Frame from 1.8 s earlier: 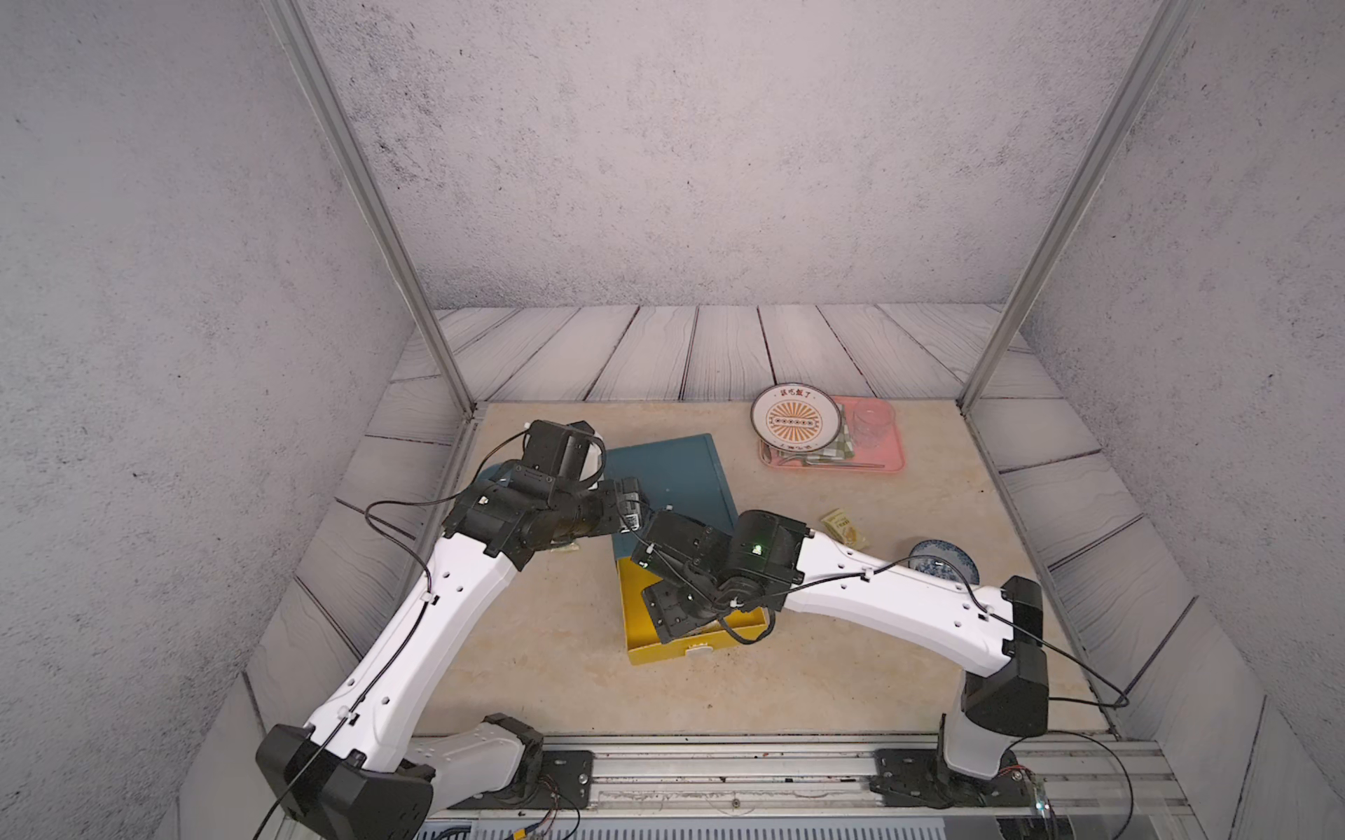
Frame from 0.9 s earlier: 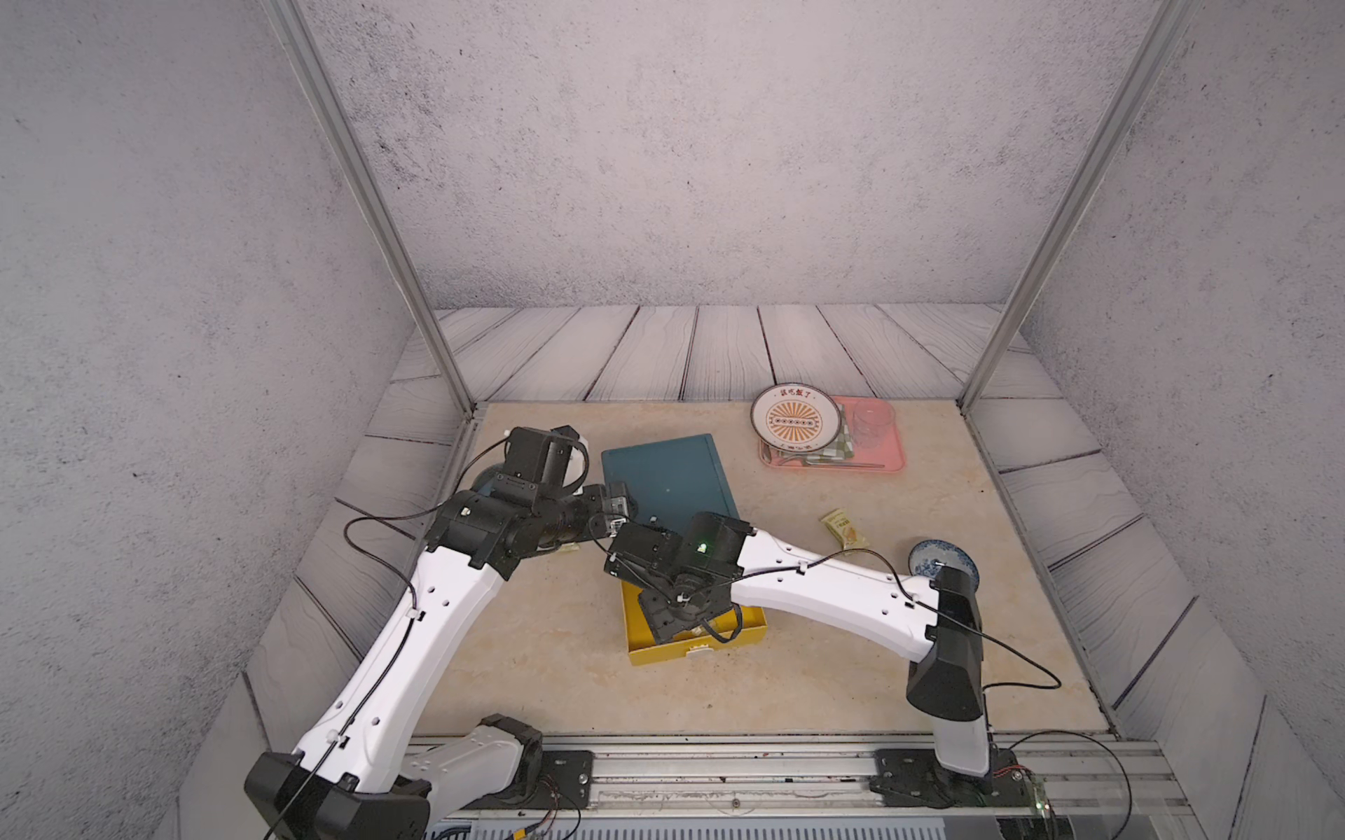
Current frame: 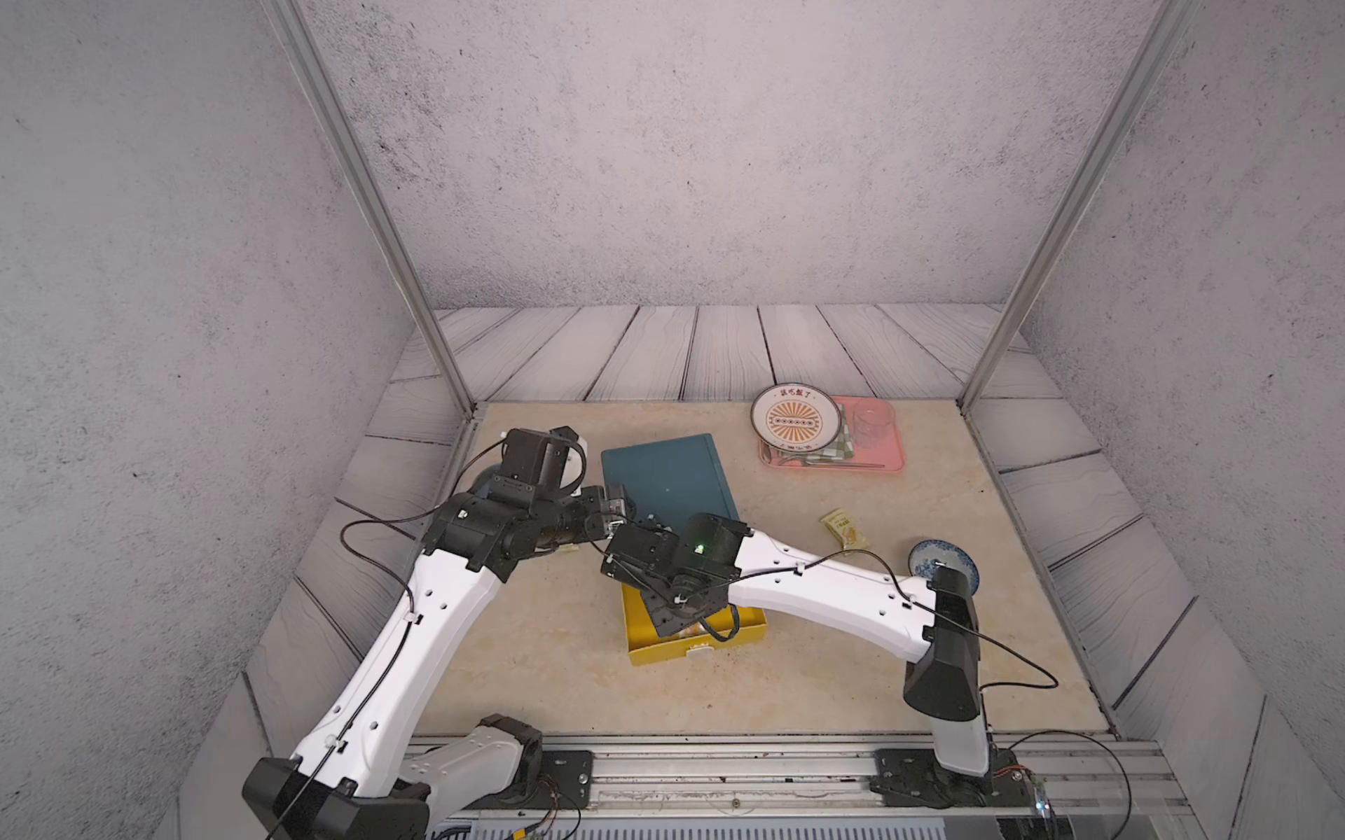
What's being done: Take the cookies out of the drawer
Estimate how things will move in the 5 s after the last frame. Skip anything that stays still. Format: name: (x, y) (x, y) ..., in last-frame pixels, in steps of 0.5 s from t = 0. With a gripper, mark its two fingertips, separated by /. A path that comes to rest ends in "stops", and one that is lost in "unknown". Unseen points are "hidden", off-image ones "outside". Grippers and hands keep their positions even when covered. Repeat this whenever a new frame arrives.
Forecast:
yellow drawer: (691, 598) (691, 598) (691, 598) (691, 598) (691, 598) (691, 598) (691, 598) (682, 570) (672, 540) (670, 525) (675, 512)
yellow cookie packet: (691, 626) (703, 600) (783, 557) (812, 553) (799, 561) stops
robot's left gripper: (580, 518)/(633, 508) (580, 517)/(633, 508) (580, 517)/(633, 509) (595, 508)/(647, 502) (605, 465)/(658, 462) (626, 405)/(645, 404) (633, 414)/(652, 414) (643, 436)/(657, 436) (644, 451)/(658, 451) (623, 441)/(654, 439) (607, 422)/(653, 417)
robot's right gripper: (671, 610)/(692, 599) (678, 571)/(702, 562) (810, 509)/(834, 508) (801, 539)/(821, 539) (798, 522)/(834, 526) (765, 645)/(766, 645) (728, 640)/(728, 640) (710, 630)/(710, 630) (707, 589)/(708, 589) (717, 561)/(717, 561) (718, 580)/(740, 584)

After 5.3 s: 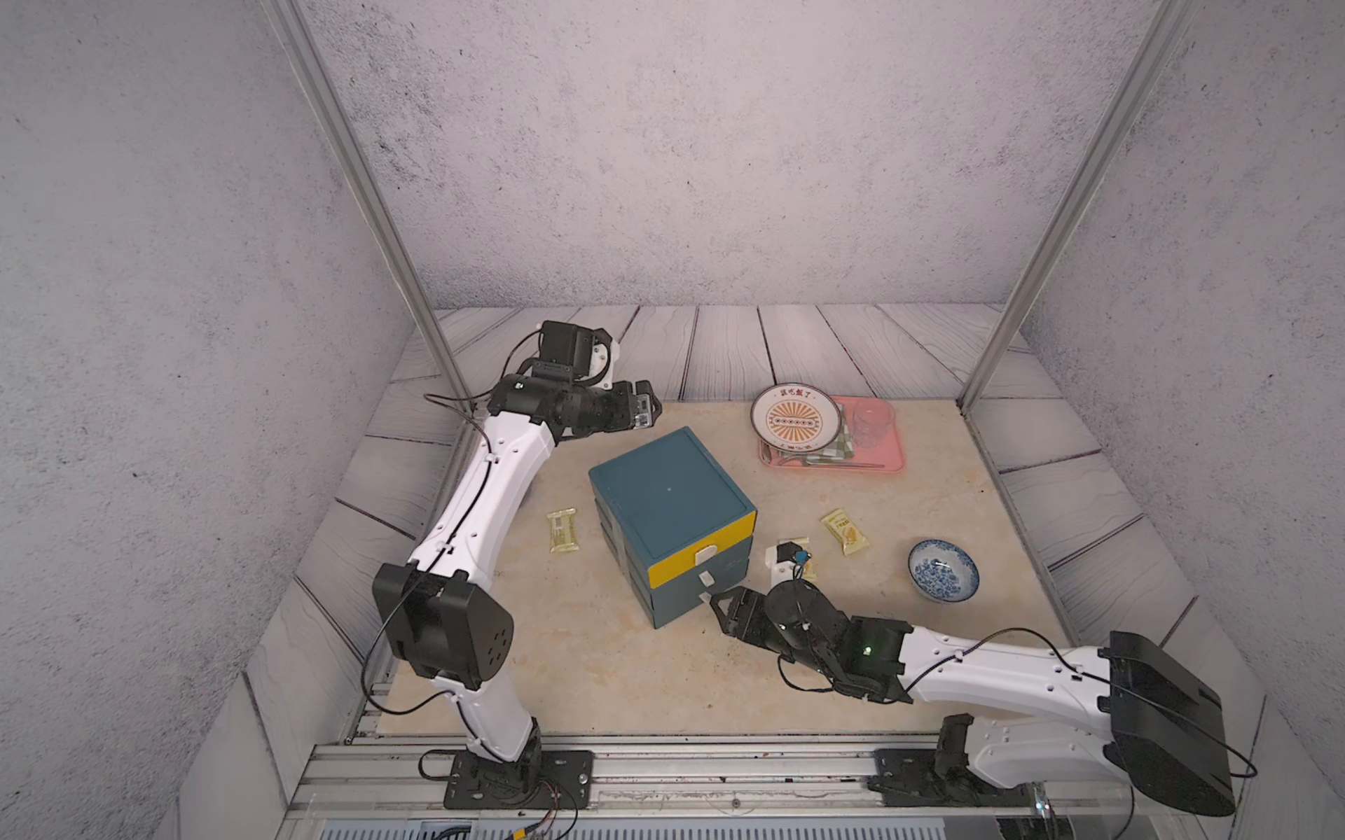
teal drawer: (677, 559) (677, 559) (677, 559) (676, 557) (675, 555) (685, 561) (717, 592) stops
green cookie packet: hidden hidden hidden hidden hidden (696, 574) (725, 607) stops
green cookie packet: hidden hidden hidden hidden hidden (668, 588) (695, 624) stops
green cookie packet: hidden hidden hidden hidden hidden (725, 557) (754, 590) (752, 588) (752, 588) hidden hidden
robot's left gripper: (615, 416)/(661, 408) (641, 455)/(683, 448) (643, 470)/(684, 463) (645, 470)/(685, 463) (647, 471)/(687, 465) (654, 463)/(693, 456) (667, 457)/(704, 451) (670, 456)/(708, 451) (667, 460)/(707, 453) (658, 459)/(700, 450) (657, 477)/(698, 467)
robot's right gripper: (714, 597)/(743, 608) (702, 581)/(718, 597) (703, 573)/(714, 586) (704, 571)/(713, 582) (703, 570)/(703, 571) (716, 587)/(717, 588) (749, 626)/(750, 627) (748, 626)/(757, 637) (770, 606)/(792, 620) (711, 590)/(745, 577) (707, 606)/(736, 589)

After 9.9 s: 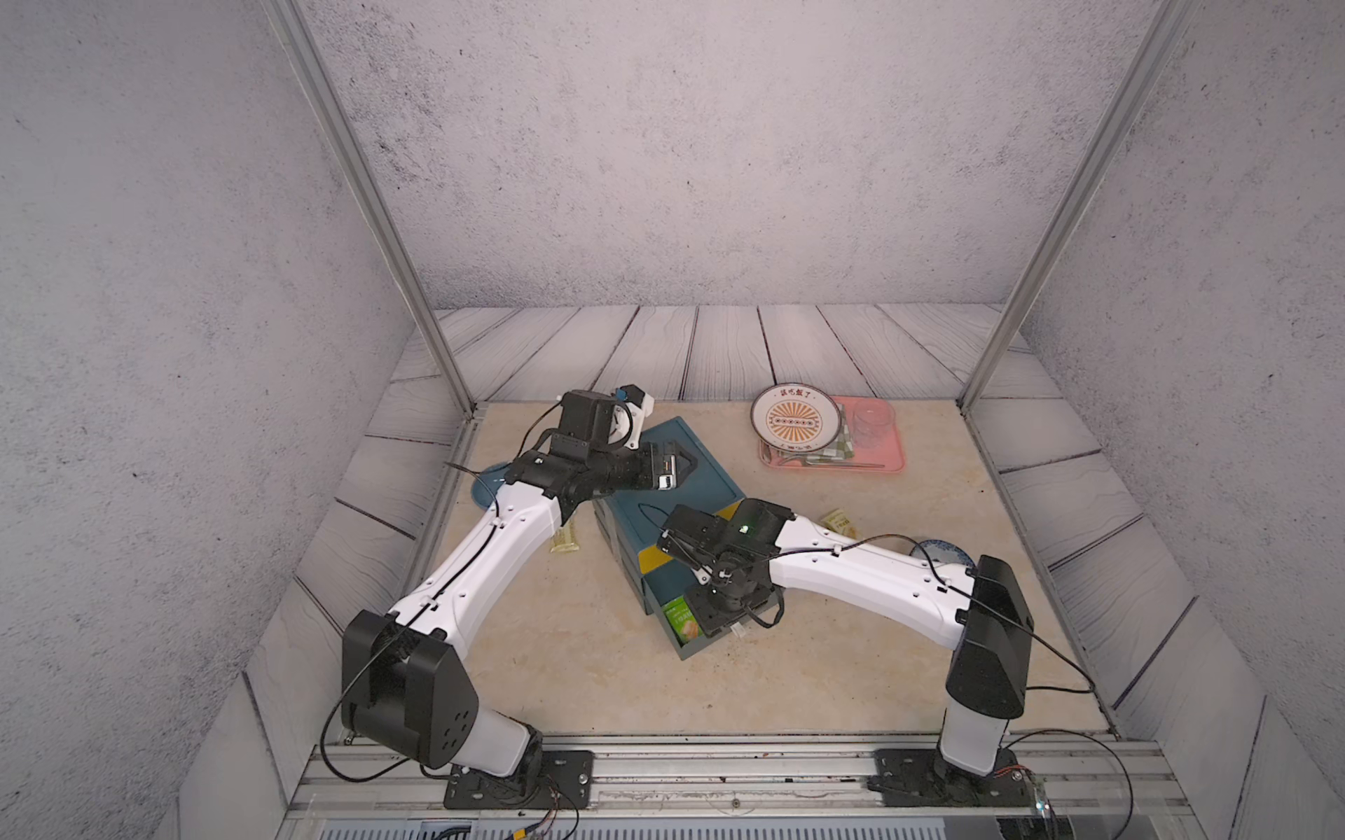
robot's left gripper: (656, 467)/(696, 464) (655, 467)/(695, 465) (655, 467)/(695, 464) (634, 433)/(680, 426) (582, 602)/(626, 588) (610, 641)/(651, 624) (642, 635)/(677, 618) (655, 642)/(684, 628) (663, 640)/(692, 626) (672, 637)/(696, 627) (684, 633)/(693, 630)
robot's right gripper: (704, 626)/(732, 609) (704, 628)/(732, 612) (707, 630)/(737, 612) (709, 615)/(740, 598) (720, 597)/(751, 582) (709, 619)/(738, 601) (706, 628)/(734, 610) (714, 619)/(742, 600) stops

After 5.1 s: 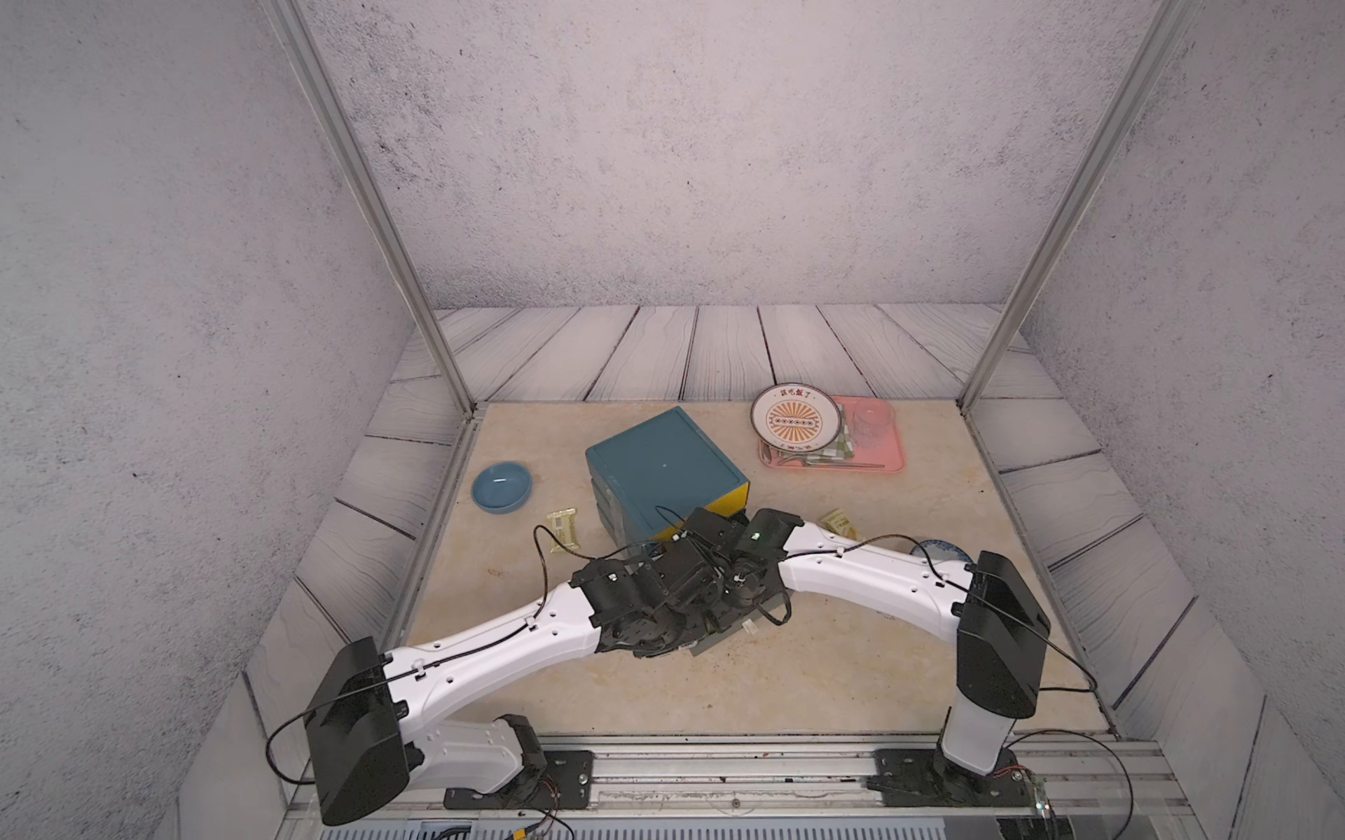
teal drawer cabinet: (668, 502) (675, 500) (673, 498) (671, 498) (679, 496) (684, 494) (685, 493) (687, 490) stops
yellow drawer: (670, 489) (677, 487) (675, 485) (673, 485) (681, 483) (686, 481) (687, 481) (689, 477) stops
green cookie packet: hidden hidden hidden hidden hidden hidden (771, 577) (800, 591) (836, 607) (857, 617) (857, 617)
green cookie packet: hidden (700, 617) hidden hidden (706, 609) (709, 607) (710, 605) (702, 601) (691, 595) stops
robot's left gripper: (684, 633)/(692, 630) (686, 634)/(690, 632) (687, 631)/(691, 629) (687, 627)/(692, 625) (693, 624)/(697, 622) (695, 624)/(700, 622) (696, 624)/(700, 622) (679, 614)/(683, 612) (665, 607)/(669, 605) stops
robot's right gripper: (713, 620)/(742, 599) (716, 616)/(746, 595) (714, 610)/(743, 593) (714, 606)/(734, 595) (723, 599)/(741, 589) (732, 588)/(750, 578) (740, 560)/(759, 552) (808, 523)/(829, 521) (847, 595)/(868, 595) (829, 581)/(865, 582) (748, 568)/(759, 567)

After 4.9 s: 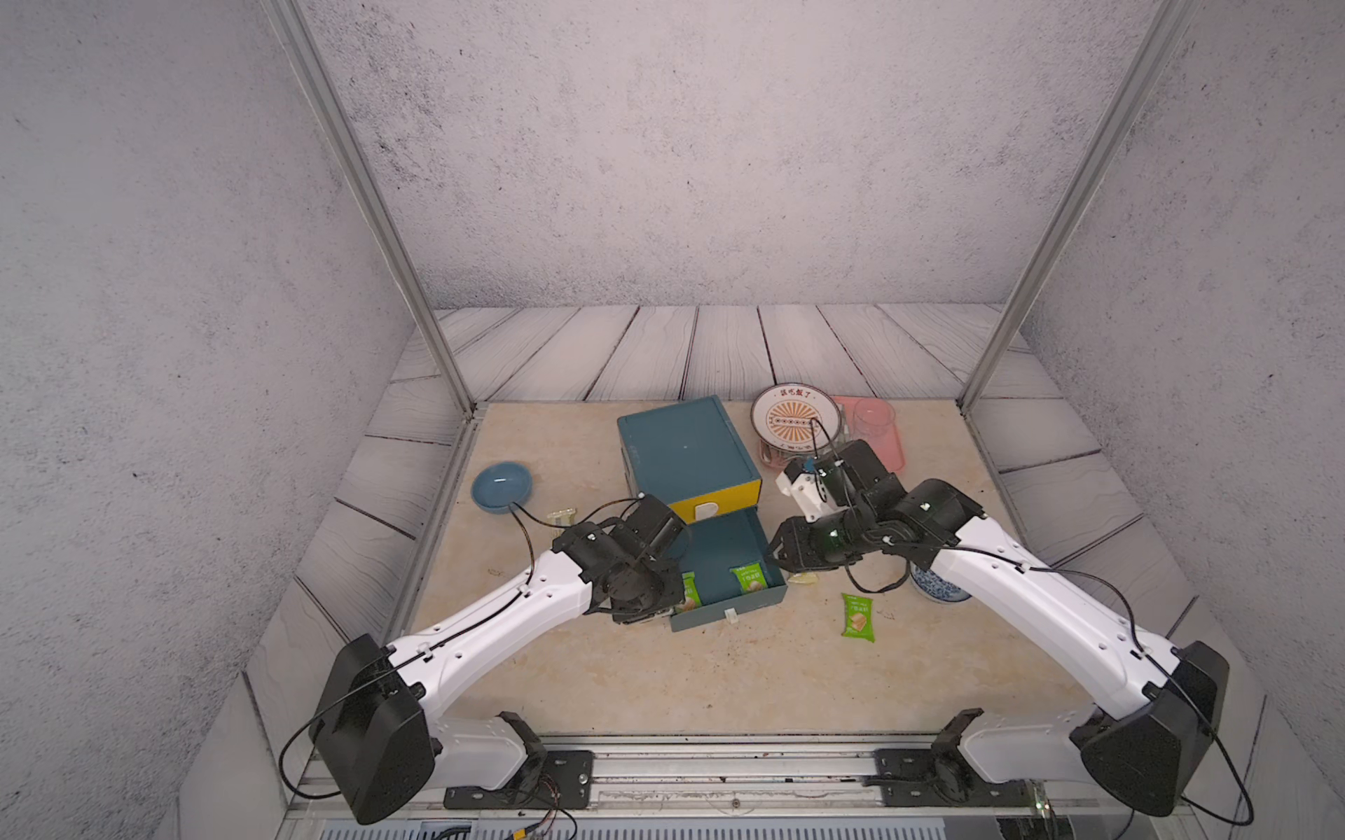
robot's right gripper: (765, 558)/(779, 557) (707, 582)/(713, 583) (748, 581)/(754, 580) (758, 581)/(765, 579) (754, 579)/(764, 576) (745, 576)/(755, 573) (733, 566)/(744, 564) (725, 558)/(741, 555) (729, 554)/(753, 549) (738, 569)/(770, 556) (737, 580)/(770, 570)

